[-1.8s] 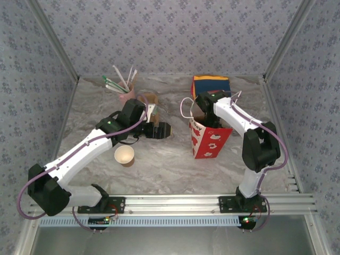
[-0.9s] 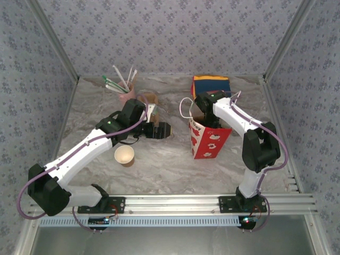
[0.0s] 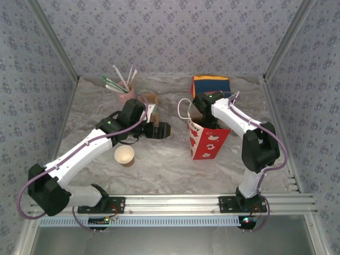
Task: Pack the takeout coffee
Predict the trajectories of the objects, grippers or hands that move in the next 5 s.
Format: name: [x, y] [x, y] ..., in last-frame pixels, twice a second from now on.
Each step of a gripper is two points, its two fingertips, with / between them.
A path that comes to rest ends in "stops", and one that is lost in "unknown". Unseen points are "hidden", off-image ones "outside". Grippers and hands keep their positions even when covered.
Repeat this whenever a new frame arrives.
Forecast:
red and white paper bag: [207, 129] [207, 129] [207, 129] [207, 129] [209, 130] [211, 130] [212, 130] [212, 130] [214, 131] stops
robot's right gripper: [196, 141]/[215, 143] [196, 141]/[215, 143] [196, 141]/[215, 144] [196, 141]/[215, 144] [198, 142]/[217, 145] [200, 142]/[219, 145] [200, 142]/[219, 145] [201, 142]/[220, 145] [202, 142]/[221, 145] [203, 143]/[223, 146] [205, 143]/[224, 146]

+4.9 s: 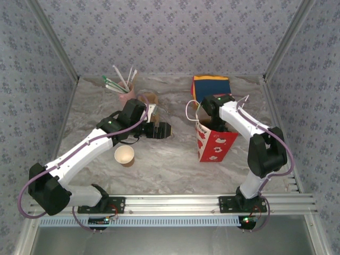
robot's left gripper: [153, 130]/[170, 131] [153, 130]/[170, 131] [163, 110]/[178, 111] [184, 115]/[192, 116] [188, 114]/[188, 114] [183, 118]/[183, 118] stops

